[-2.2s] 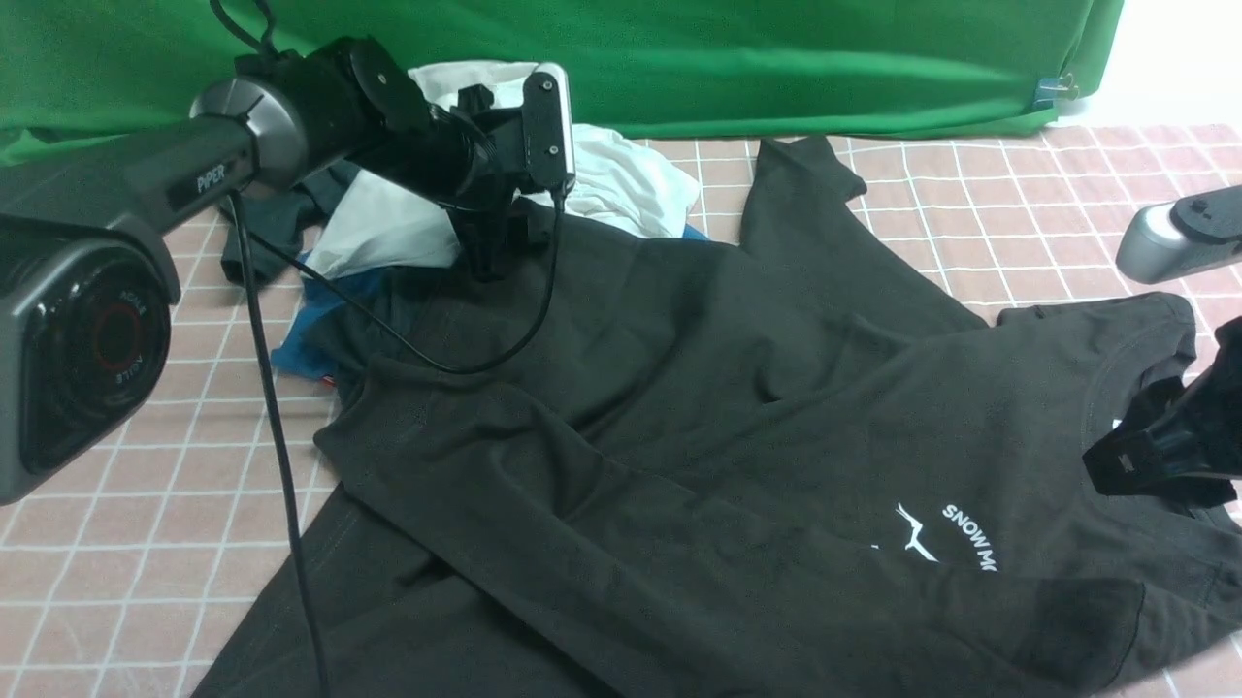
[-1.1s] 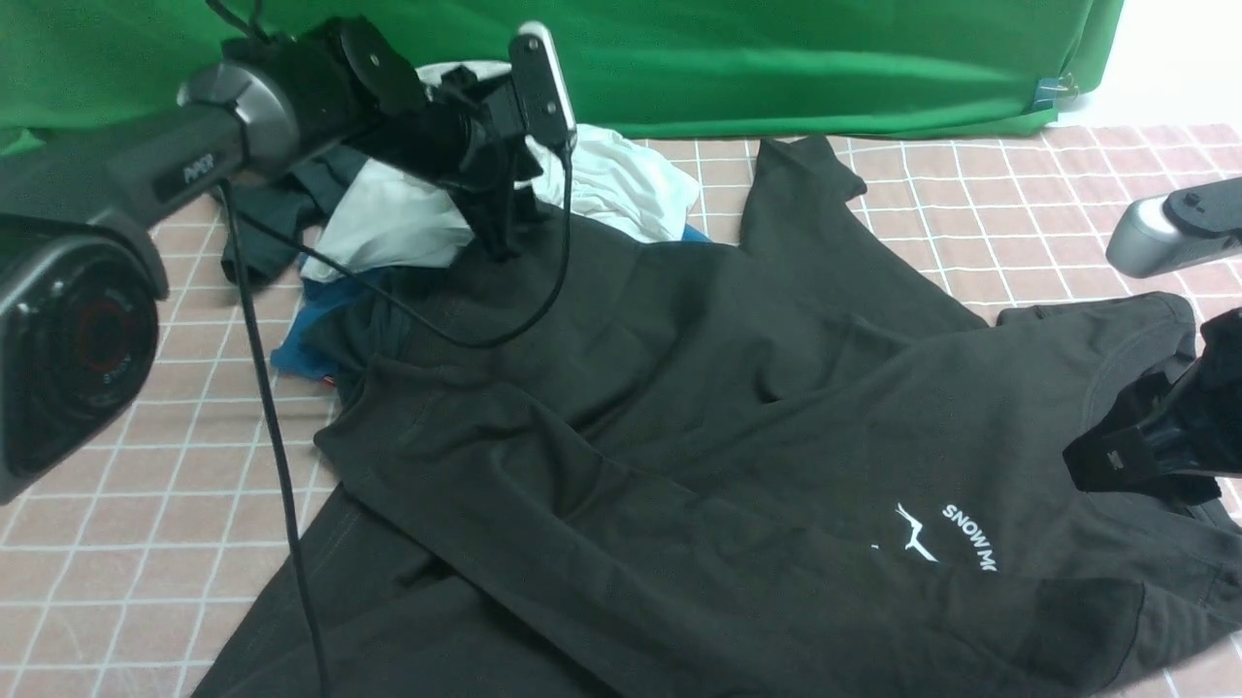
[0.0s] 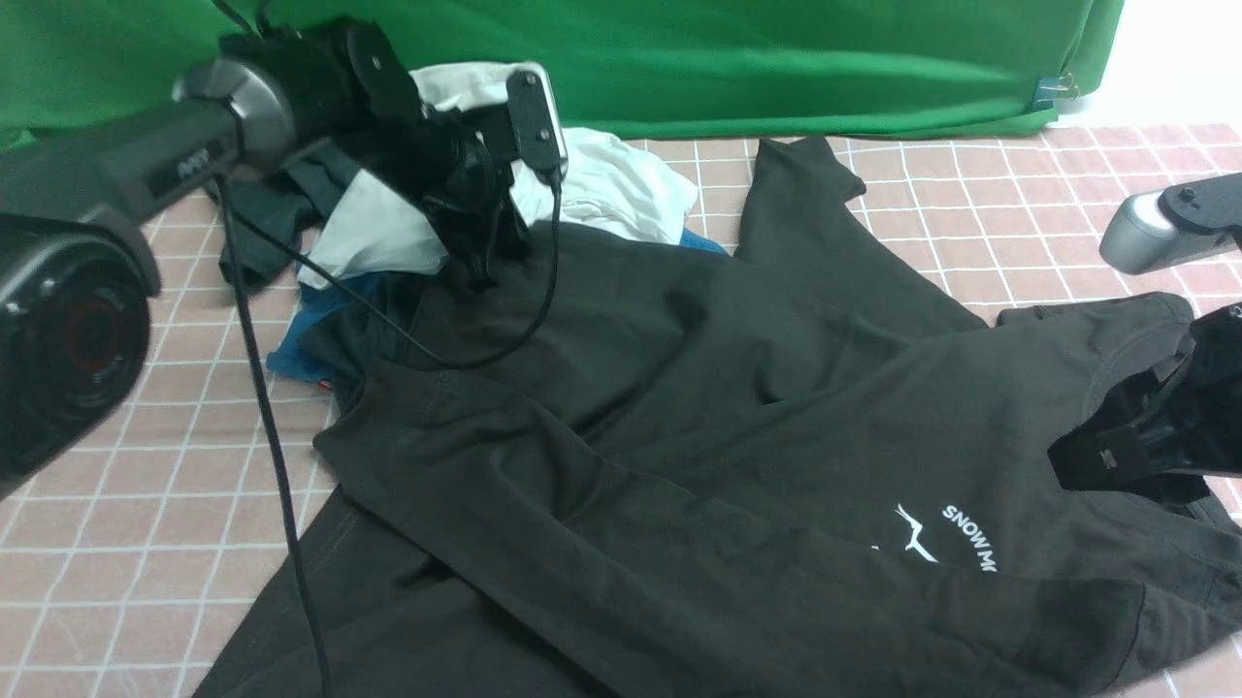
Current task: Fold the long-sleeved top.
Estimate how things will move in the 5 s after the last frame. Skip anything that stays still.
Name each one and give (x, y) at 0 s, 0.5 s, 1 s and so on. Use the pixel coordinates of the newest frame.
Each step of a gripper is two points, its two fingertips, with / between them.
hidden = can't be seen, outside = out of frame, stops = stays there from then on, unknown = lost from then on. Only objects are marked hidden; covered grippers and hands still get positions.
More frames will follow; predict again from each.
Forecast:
robot's left gripper: (521, 232)/(521, 234) (511, 170)/(511, 172) (512, 161)/(512, 163) (515, 155)/(515, 157) (516, 153)/(516, 155) (509, 118)/(510, 121) (530, 111)/(530, 113) (544, 163)/(548, 174) (507, 80)/(539, 156) (523, 151)/(550, 218) (551, 174)/(571, 234)
robot's right gripper: (1105, 437)/(1170, 422) (1104, 434)/(1169, 418) (1102, 419)/(1167, 403) (1102, 417)/(1167, 401) (1102, 417)/(1167, 401) (1102, 412)/(1166, 396) (1099, 387)/(1164, 372) stops

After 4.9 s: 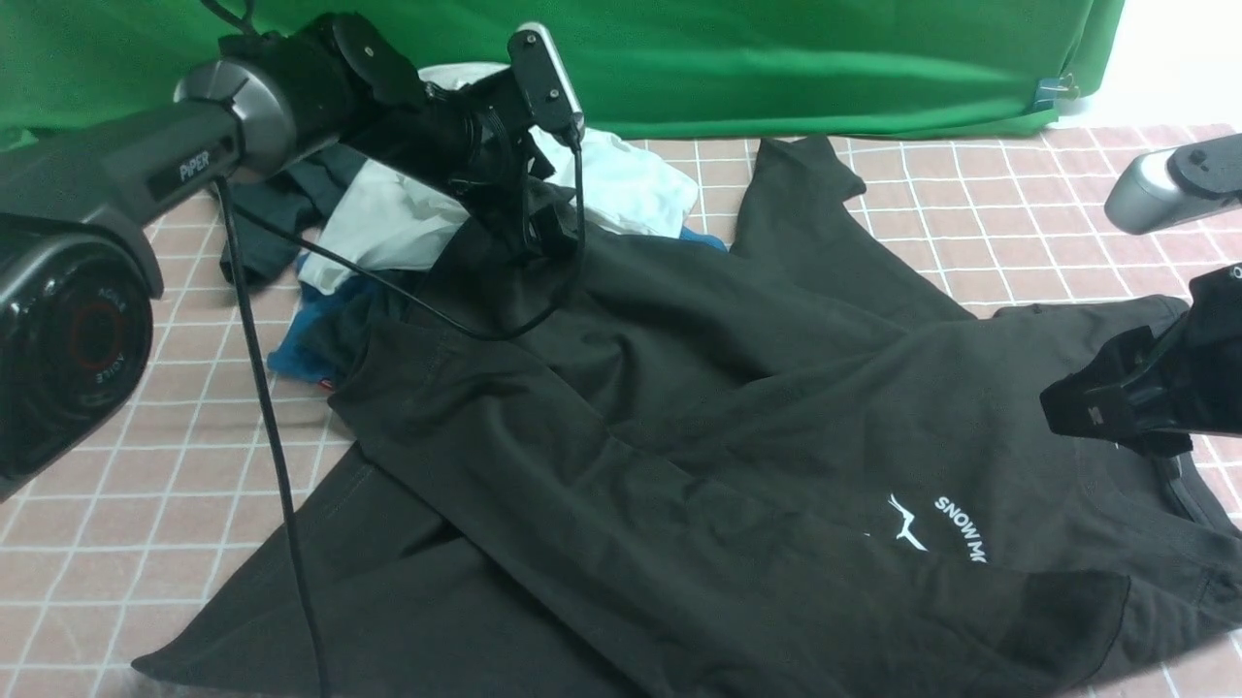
dark grey long-sleeved top: (722, 477) (722, 477) (722, 477) (722, 476) (722, 475) (718, 468) (706, 459) (689, 451) stops
robot's left gripper: (550, 171)/(571, 232) (556, 185)/(572, 246) (545, 204)/(549, 268) (553, 196)/(554, 213) (573, 188)/(574, 206) (590, 165)/(591, 169) (505, 125)/(506, 130) (422, 90)/(423, 95) (361, 45)/(404, 101) (464, 156)/(465, 157) (429, 287)/(429, 288)
robot's right gripper: (1098, 383)/(1163, 367) (1098, 383)/(1163, 367) (1098, 383)/(1163, 367) (1098, 383)/(1163, 367) (1098, 382)/(1163, 365) (1098, 382)/(1163, 366) (1098, 381)/(1163, 365) (1134, 372)/(1207, 361) (1152, 525)/outside (1045, 567)/(1139, 576) (1088, 593)/(1100, 593)

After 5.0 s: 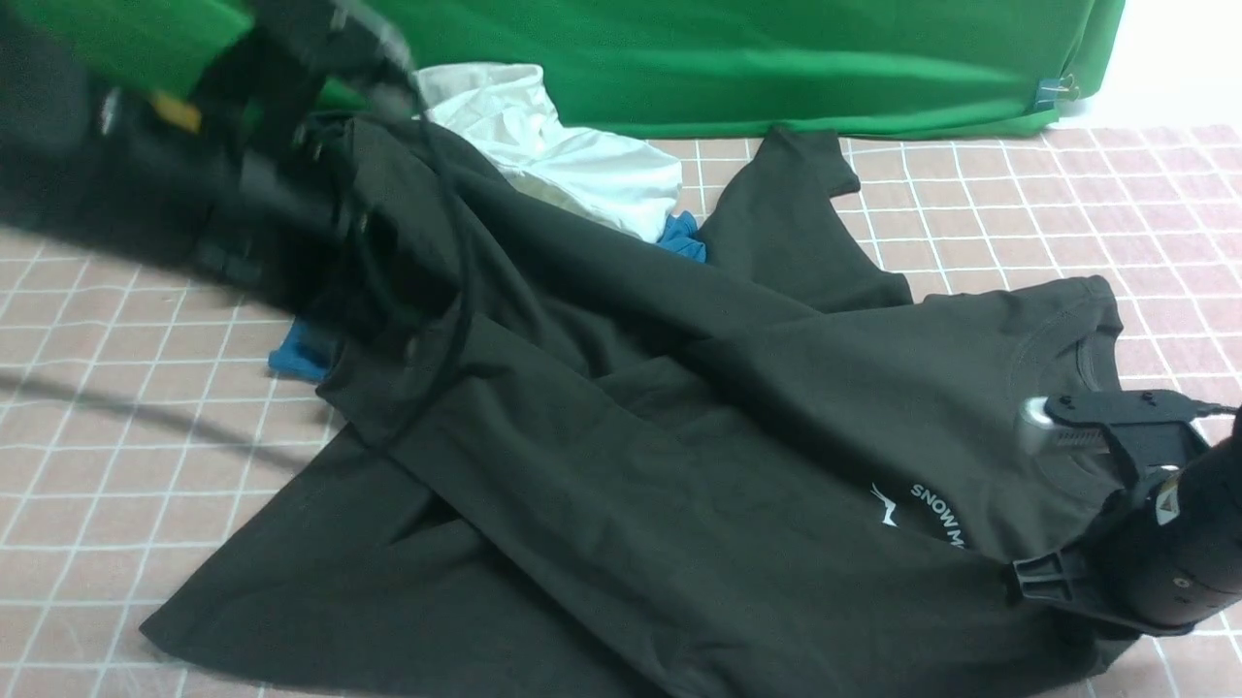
dark grey long-sleeved top: (687, 456) (722, 471) (747, 487) (747, 487) (743, 487) (723, 488) (704, 491) stops
robot's left gripper: (429, 287)/(429, 288) (373, 470)/(373, 470) (309, 557)/(315, 563) (221, 628)/(291, 659) (244, 676)/(272, 686) outside outside outside outside stops
robot's right gripper: (1088, 593)/(1100, 593) (1237, 661)/outside outside outside outside outside outside (1146, 380)/(1206, 372) (928, 44)/(999, 39) (835, 45)/(893, 41) (804, 115)/(859, 111)

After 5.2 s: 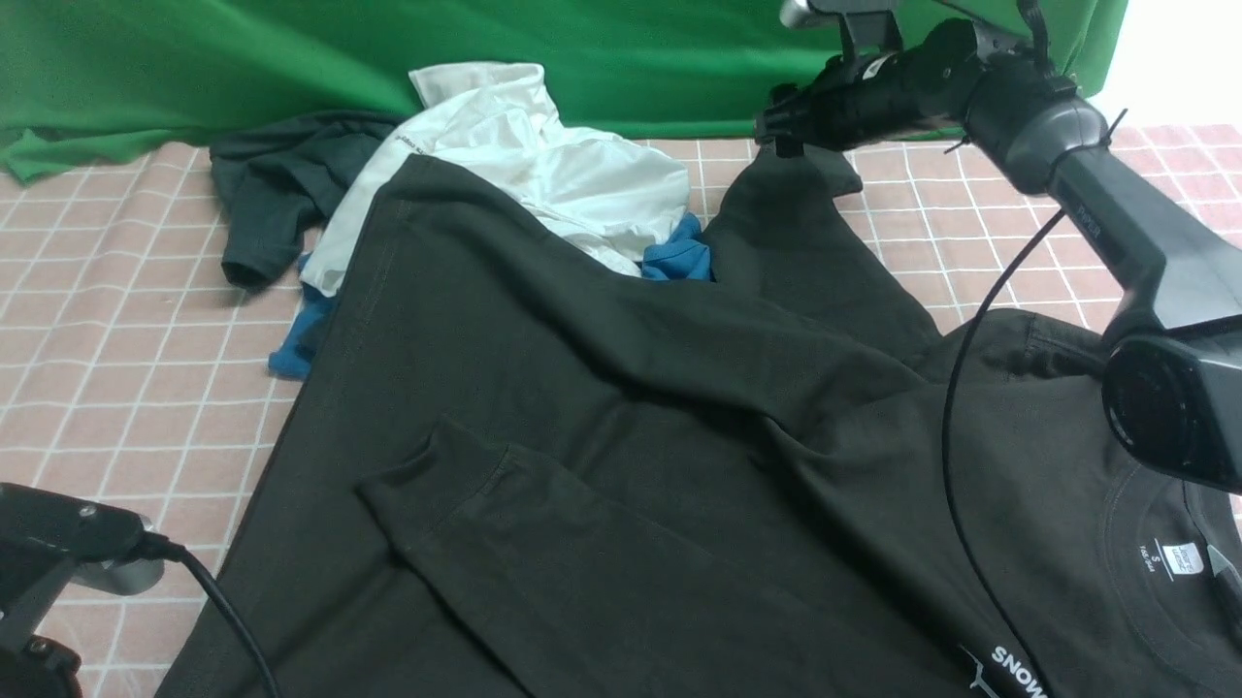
dark grey long-sleeved top: (702, 491) (702, 491) (709, 474) (716, 460) (718, 458) (710, 466) (701, 482) (695, 497) stops
robot's right gripper: (804, 108)/(858, 105) (805, 152)/(835, 151) (877, 58)/(882, 57) outside outside outside (908, 40)/(915, 37) (791, 519)/(818, 479) (770, 343)/(834, 313) (695, 449)/(766, 400) (689, 439)/(706, 425)

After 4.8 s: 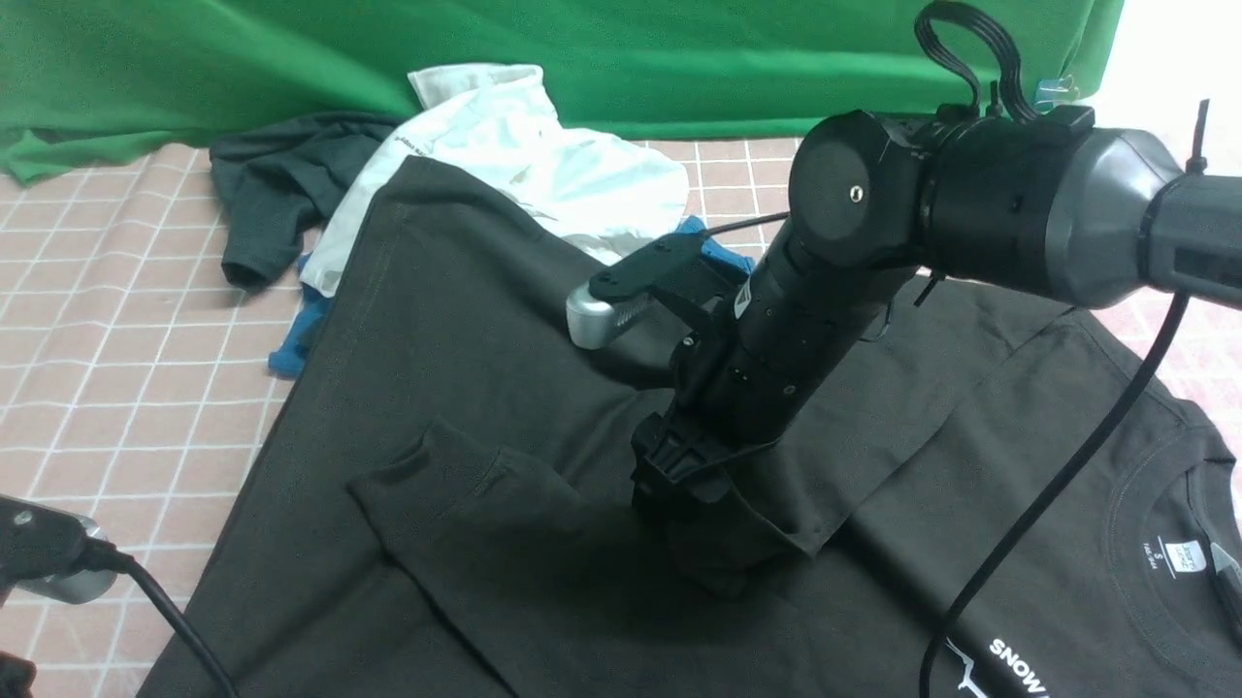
robot's left gripper: outside outside outside outside outside outside outside outside (48, 694)/(50, 695) (207, 463)/(209, 464) outside
robot's right gripper: (679, 465)/(732, 425) (664, 322)/(672, 316) (508, 278)/(517, 270) (425, 444)/(495, 374) (760, 401)/(767, 391) outside outside outside outside (1221, 588)/(1224, 573) (1173, 599)/(1177, 585)

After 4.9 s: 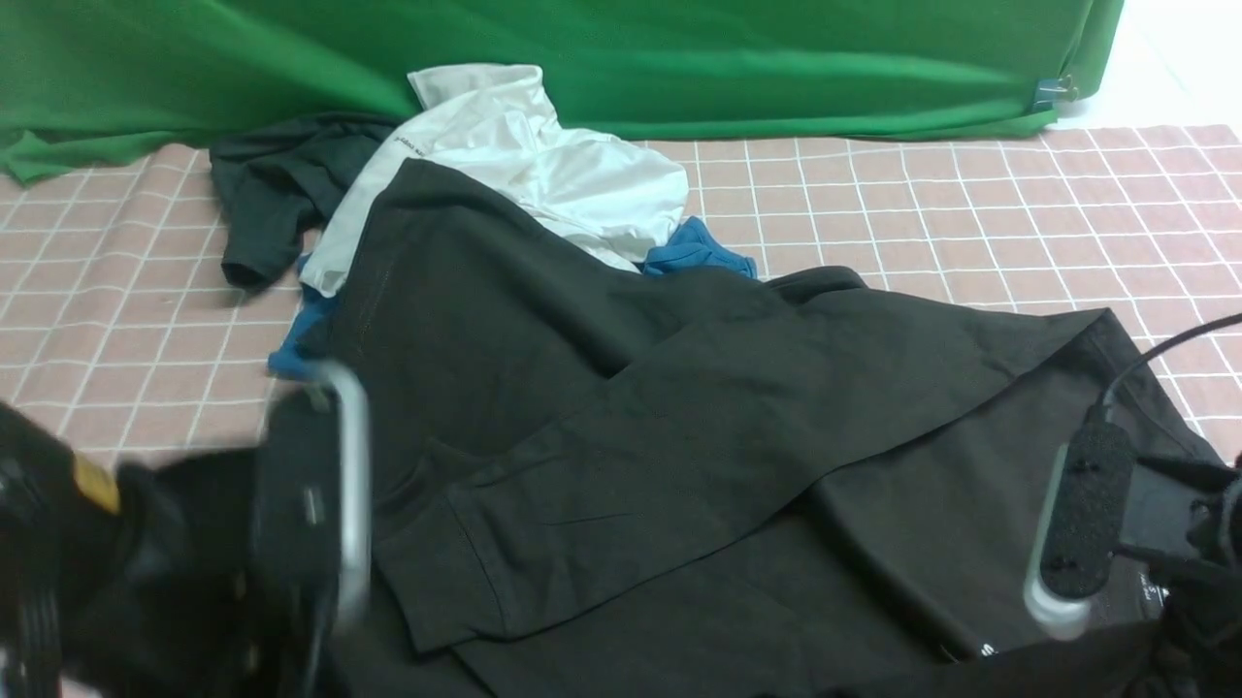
dark grey long-sleeved top: (706, 500) (706, 500) (706, 500) (706, 500) (706, 500) (711, 486) (721, 450) (722, 423) stops
robot's left gripper: (325, 696)/(324, 696) outside outside outside outside (222, 608)/(222, 612) (299, 333)/(299, 335) (347, 215)/(347, 217) (347, 440)/(347, 447) (371, 338)/(362, 405) (399, 363)/(393, 413)
robot's right gripper: (1197, 610)/(1202, 596) (1149, 604)/(1155, 590) (1135, 599)/(1140, 585) (1128, 604)/(1134, 590) (1130, 606)/(1136, 593) (1168, 570)/(1176, 556) (1161, 384)/(1170, 375) (1140, 294)/(1149, 287) (1136, 295)/(1145, 288) (1120, 285)/(1129, 277) (1118, 289)/(1127, 282)

